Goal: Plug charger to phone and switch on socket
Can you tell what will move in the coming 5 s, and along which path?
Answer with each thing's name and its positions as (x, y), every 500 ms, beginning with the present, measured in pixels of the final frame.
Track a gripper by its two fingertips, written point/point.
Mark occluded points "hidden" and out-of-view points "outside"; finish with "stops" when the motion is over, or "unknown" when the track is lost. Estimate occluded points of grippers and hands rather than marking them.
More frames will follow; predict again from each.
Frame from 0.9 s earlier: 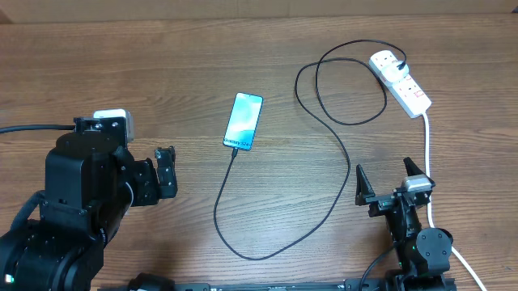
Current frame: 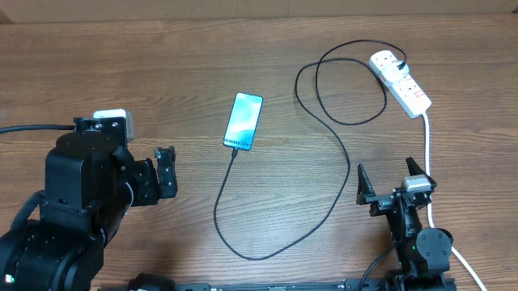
robot's left gripper: (112, 158)/(170, 153) (112, 158)/(170, 153) (112, 158)/(170, 153) (112, 158)/(170, 153) (113, 159)/(170, 155) (131, 163)/(181, 164) (128, 174)/(175, 176) (133, 170)/(179, 173) (135, 170)/(179, 170) (126, 173)/(170, 169) (125, 173)/(169, 170)

